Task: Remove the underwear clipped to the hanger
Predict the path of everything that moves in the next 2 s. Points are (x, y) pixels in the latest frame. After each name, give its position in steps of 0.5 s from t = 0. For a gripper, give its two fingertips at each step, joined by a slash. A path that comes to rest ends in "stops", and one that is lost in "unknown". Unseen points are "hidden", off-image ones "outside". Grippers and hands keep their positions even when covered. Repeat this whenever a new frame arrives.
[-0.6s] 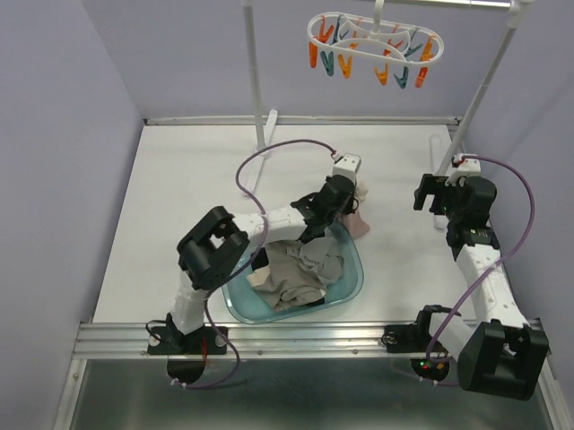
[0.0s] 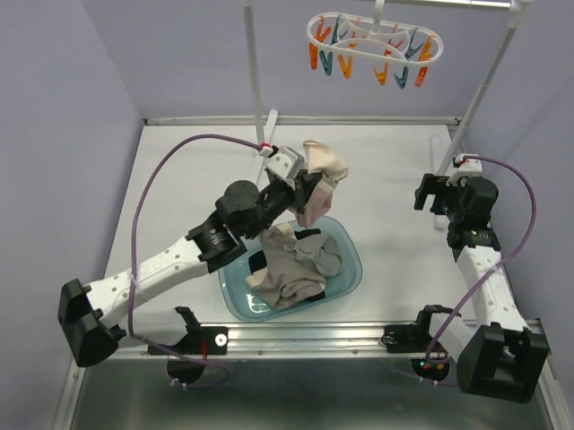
pink and cream underwear: (320, 182) (294, 249) (289, 266) stops
robot's left gripper: (321, 171)/(322, 172) (297, 249)/(298, 250) (258, 214)/(283, 229) (195, 180)/(225, 175) (155, 192)/(184, 177)
robot's right gripper: (416, 190)/(448, 191) (414, 191)/(446, 191) (419, 190)/(451, 190) (433, 184)/(466, 193) (452, 183)/(482, 200)

